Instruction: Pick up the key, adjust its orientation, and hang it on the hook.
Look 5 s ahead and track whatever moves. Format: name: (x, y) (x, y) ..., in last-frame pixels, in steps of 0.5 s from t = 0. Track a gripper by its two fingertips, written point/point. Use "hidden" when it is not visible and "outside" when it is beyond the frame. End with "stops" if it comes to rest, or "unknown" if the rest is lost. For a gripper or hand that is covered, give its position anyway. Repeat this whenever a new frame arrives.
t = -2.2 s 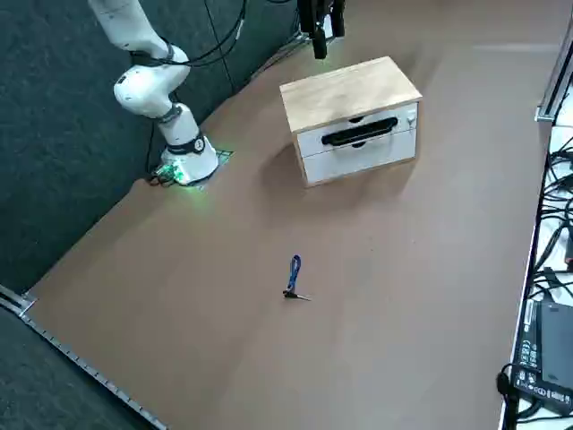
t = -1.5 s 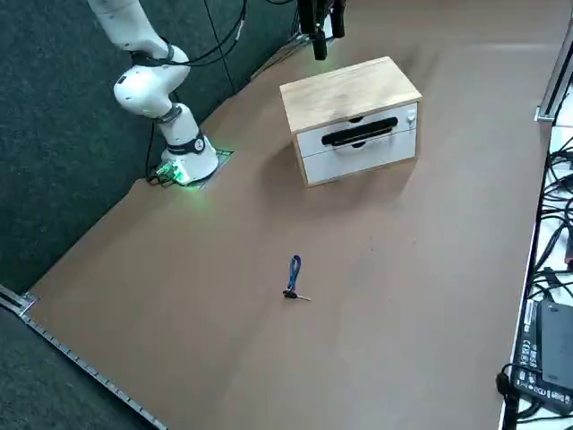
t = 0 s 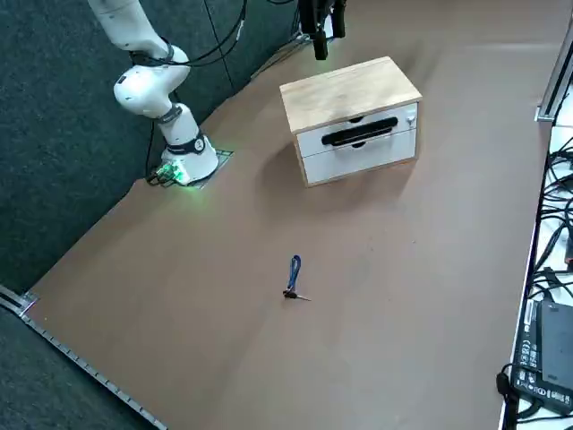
black robot gripper: (321, 59)/(339, 37) (315, 74)/(342, 55) (308, 88)/(344, 74) (300, 109)/(341, 100) (287, 142)/(328, 140) (275, 176)/(315, 181) (267, 211)/(305, 219) (266, 239)/(302, 246) (270, 251)/(306, 258) (275, 262)/(311, 269) (282, 265)/(305, 270)

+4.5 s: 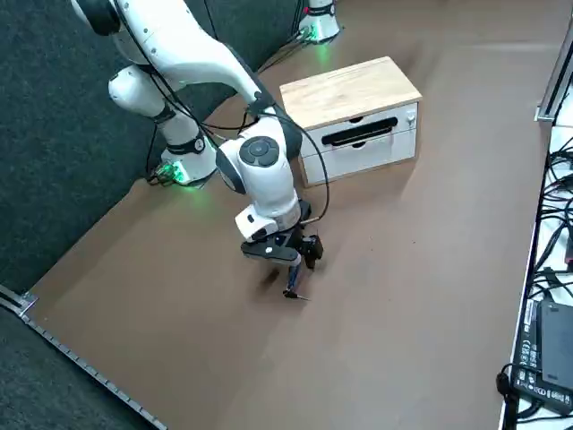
key with blue strap: (295, 279) (295, 279) (295, 279) (292, 279) (287, 279) (292, 274) (298, 268) (307, 260) (326, 237) (346, 214) (365, 194)
black robot gripper: (275, 262)/(311, 269) (282, 265)/(305, 270) (289, 268)/(300, 270) (290, 269)/(297, 271) (288, 270)/(294, 272) (293, 263)/(299, 265) (299, 254)/(305, 256) (307, 244)/(313, 244) (320, 223)/(327, 222) (334, 201)/(340, 200) (349, 184)/(355, 181)

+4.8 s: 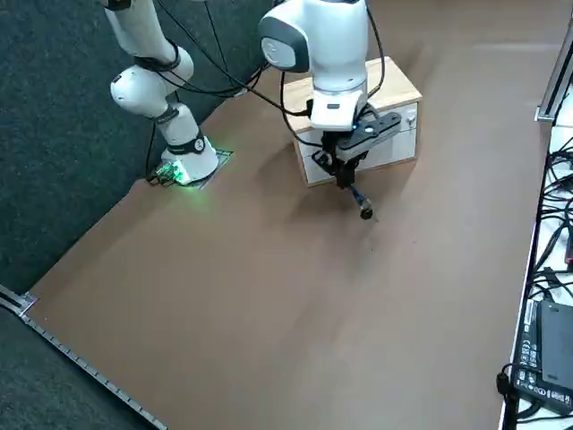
key with blue strap: (359, 199) (376, 183) (393, 167) (406, 154) (408, 146) (411, 138) (410, 138) (409, 137) (408, 137) stops
black robot gripper: (343, 187)/(349, 185) (361, 177)/(366, 173) (379, 168)/(383, 162) (393, 159)/(395, 153) (399, 153)/(397, 148) (405, 146)/(399, 142) (405, 147)/(400, 144) (406, 148)/(400, 145) (406, 149)/(400, 146) stops

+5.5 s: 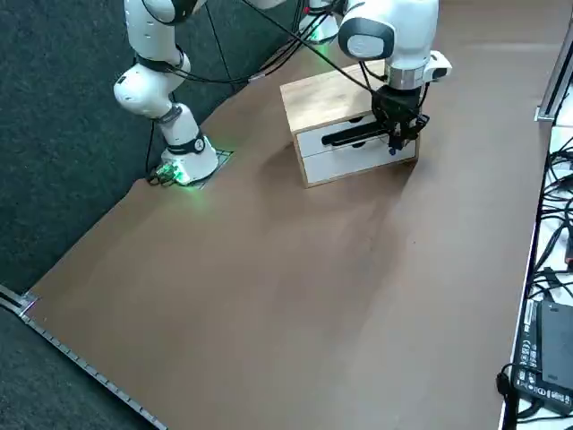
black robot gripper: (399, 150)/(393, 147) (404, 149)/(389, 144) (409, 149)/(386, 142) (414, 149)/(382, 139) (424, 144)/(391, 133) (407, 124)/(383, 108) (389, 105)/(375, 84) (363, 88)/(360, 67) (338, 71)/(346, 51) (316, 58)/(334, 37) (313, 60)/(332, 39)

